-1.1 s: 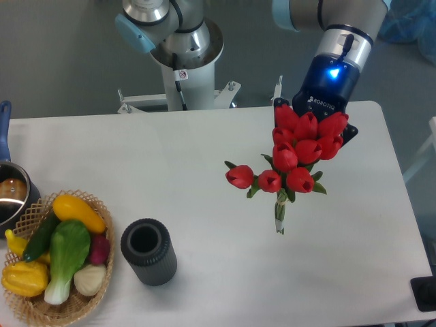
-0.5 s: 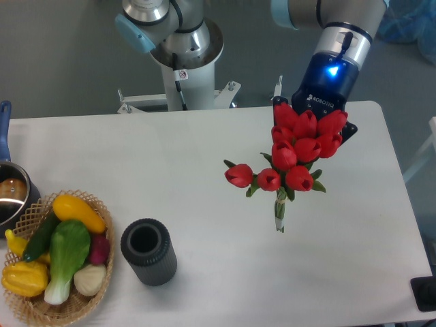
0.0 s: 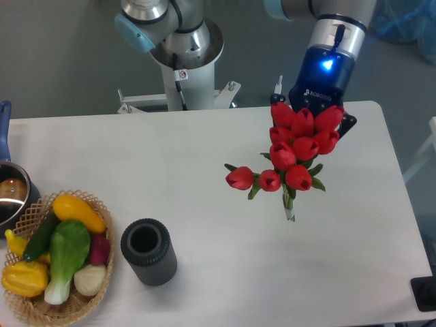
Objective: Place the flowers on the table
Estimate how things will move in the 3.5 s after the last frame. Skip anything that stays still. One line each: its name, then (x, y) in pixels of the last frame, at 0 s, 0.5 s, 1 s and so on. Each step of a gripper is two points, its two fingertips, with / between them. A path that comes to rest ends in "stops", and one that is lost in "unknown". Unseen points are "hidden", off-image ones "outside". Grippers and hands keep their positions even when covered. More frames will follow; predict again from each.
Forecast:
red tulip bouquet: (290, 156) (290, 149) (279, 163) (257, 194) (252, 211) (254, 221) (259, 233) (259, 233)
gripper: (305, 170)/(284, 163) (310, 153)/(289, 149) (302, 153)/(281, 151) (275, 185)/(258, 181) (270, 202)/(254, 197) (270, 212)/(253, 206) (278, 216)/(250, 206) (290, 221)/(252, 210)

